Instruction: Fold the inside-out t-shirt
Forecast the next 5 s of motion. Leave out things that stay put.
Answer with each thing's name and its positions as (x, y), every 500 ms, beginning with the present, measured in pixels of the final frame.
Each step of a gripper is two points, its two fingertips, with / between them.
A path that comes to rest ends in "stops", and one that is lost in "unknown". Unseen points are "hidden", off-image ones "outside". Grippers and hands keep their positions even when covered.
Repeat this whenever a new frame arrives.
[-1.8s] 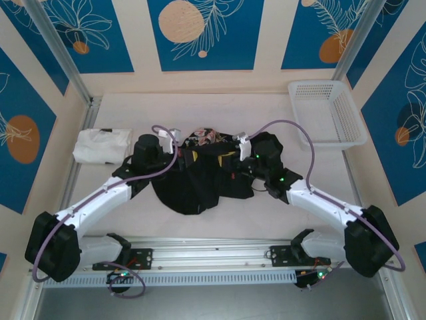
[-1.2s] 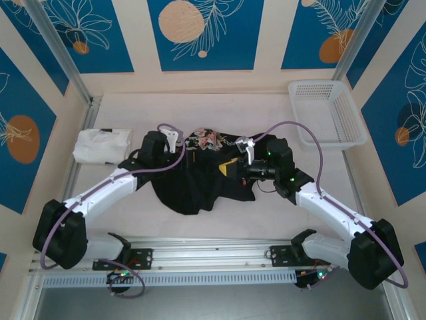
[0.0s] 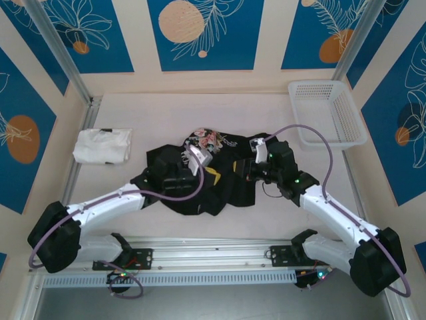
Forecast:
robot's left gripper: (221, 172)/(221, 172) (224, 179)/(224, 179) (223, 173)/(223, 173) (216, 146)/(216, 146) (219, 132)/(220, 132) (229, 139)/(229, 140) (207, 150)/(218, 157) (214, 168)/(225, 175) (230, 170)/(230, 170) (215, 150)/(215, 150) (212, 153)/(212, 153)
robot's right gripper: (233, 165)/(235, 165) (239, 174)/(247, 173) (237, 176)/(245, 174) (232, 177)/(241, 175) (236, 171)/(244, 168) (228, 162)/(228, 162) (249, 165)/(249, 165) (254, 168)/(254, 168) (260, 169)/(260, 169) (258, 168)/(266, 169) (239, 164)/(248, 162)

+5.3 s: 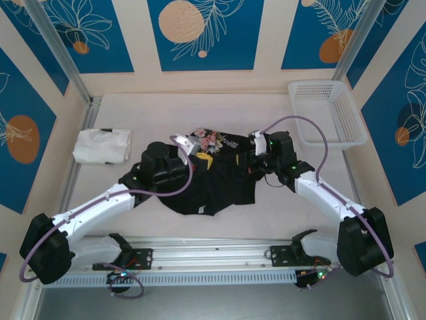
robot's left gripper: (211, 155)/(211, 155) (198, 163)/(198, 163) (203, 161)/(211, 167) (234, 166)/(239, 171) (234, 157)/(241, 162) (233, 156)/(233, 156) (222, 164)/(222, 164) (210, 160)/(210, 160) stops
robot's right gripper: (236, 157)/(237, 157) (247, 151)/(247, 150) (245, 153)/(245, 153) (244, 153)/(244, 153) (244, 153)/(244, 153) (245, 154)/(245, 154) (235, 153)/(236, 153) (236, 170)/(242, 168) (227, 189)/(235, 186) (224, 178)/(232, 173) (215, 171)/(221, 166)

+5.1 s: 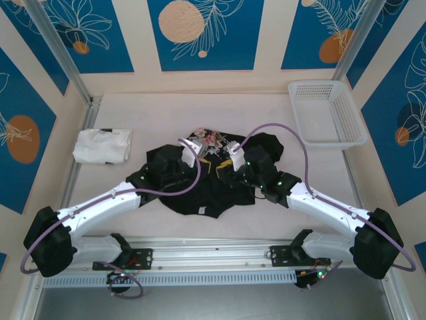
robot's left gripper: (210, 160)/(210, 160) (211, 160)/(211, 160) (212, 160)/(212, 160) (212, 160)/(212, 160) (214, 156)/(218, 158) (215, 174)/(220, 179) (223, 180)/(225, 187) (225, 176)/(226, 183) (227, 175)/(228, 182) (228, 178)/(228, 178) (209, 148)/(209, 148)
robot's right gripper: (217, 169)/(220, 166) (229, 157)/(229, 157) (217, 172)/(227, 164) (219, 168)/(221, 167) (232, 150)/(232, 150) (236, 149)/(237, 149) (235, 150)/(236, 150) (238, 149)/(239, 149) (239, 149)/(239, 149) (239, 149)/(239, 149) (247, 139)/(247, 139)

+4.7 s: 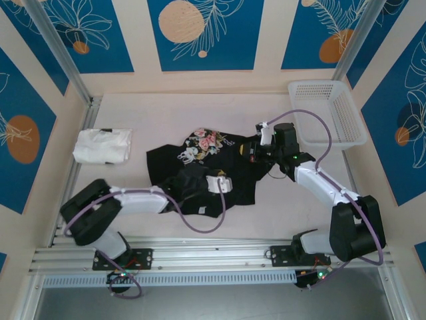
black floral t-shirt: (210, 170) (210, 169) (208, 169) (206, 169) (205, 169) (206, 163) (205, 155) (203, 160) (201, 166) (202, 166) (200, 162)
robot's left gripper: (224, 171)/(224, 171) (198, 140)/(198, 140) (183, 140)/(183, 140) (159, 135)/(159, 135) (158, 139)/(158, 139) (157, 138)/(157, 138) (131, 95)/(131, 95) (117, 85)/(117, 85) (122, 118)/(122, 118) (125, 122)/(125, 122) (126, 123)/(126, 123)
robot's right gripper: (240, 149)/(241, 149) (246, 137)/(246, 137) (234, 142)/(235, 142) (245, 145)/(254, 145) (228, 157)/(237, 157) (242, 139)/(242, 140) (272, 105)/(272, 105) (244, 123)/(245, 122) (224, 169)/(233, 168) (251, 176)/(260, 178) (253, 167)/(254, 167)

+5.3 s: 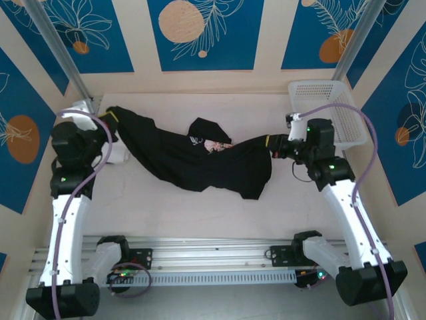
black floral t-shirt: (198, 155) (188, 157) (188, 163) (188, 164) (188, 164) (188, 164) (188, 164) (188, 164) (188, 164) (188, 164) (191, 160)
robot's left gripper: (108, 110)/(108, 110) (87, 102)/(87, 102) (102, 120)/(102, 120) (104, 121)/(104, 121) (106, 122)/(106, 122) stops
robot's right gripper: (267, 139)/(267, 139) (270, 143)/(271, 143) (268, 156)/(268, 156) (266, 150)/(267, 151) (264, 151)/(268, 155) (256, 156)/(264, 161) (252, 156)/(258, 160) (256, 157)/(259, 159) (255, 160)/(259, 162) (259, 158)/(259, 158) (271, 140)/(272, 141)

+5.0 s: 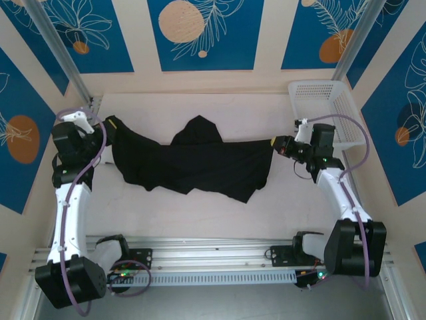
black floral t-shirt: (191, 160) (186, 163) (186, 163) (186, 163) (189, 158) (196, 125) (207, 143) (188, 89) (186, 132) (191, 157) (197, 165)
robot's left gripper: (108, 119)/(109, 119) (106, 113)/(106, 113) (107, 114)/(107, 114) (107, 116)/(107, 115) (104, 108)/(104, 108) (37, 67)/(37, 67) (105, 59)/(105, 59) (36, 28)/(36, 28) outside (91, 23)/(91, 23) (134, 72)/(141, 69)
robot's right gripper: (271, 141)/(271, 141) (261, 182)/(261, 182) (260, 183)/(262, 185) (259, 184)/(260, 185) (279, 135)/(280, 135) (341, 96)/(342, 96) (302, 77)/(302, 77) (324, 58)/(324, 59) (362, 75)/(363, 75) (312, 57)/(313, 57) (265, 87)/(269, 88)

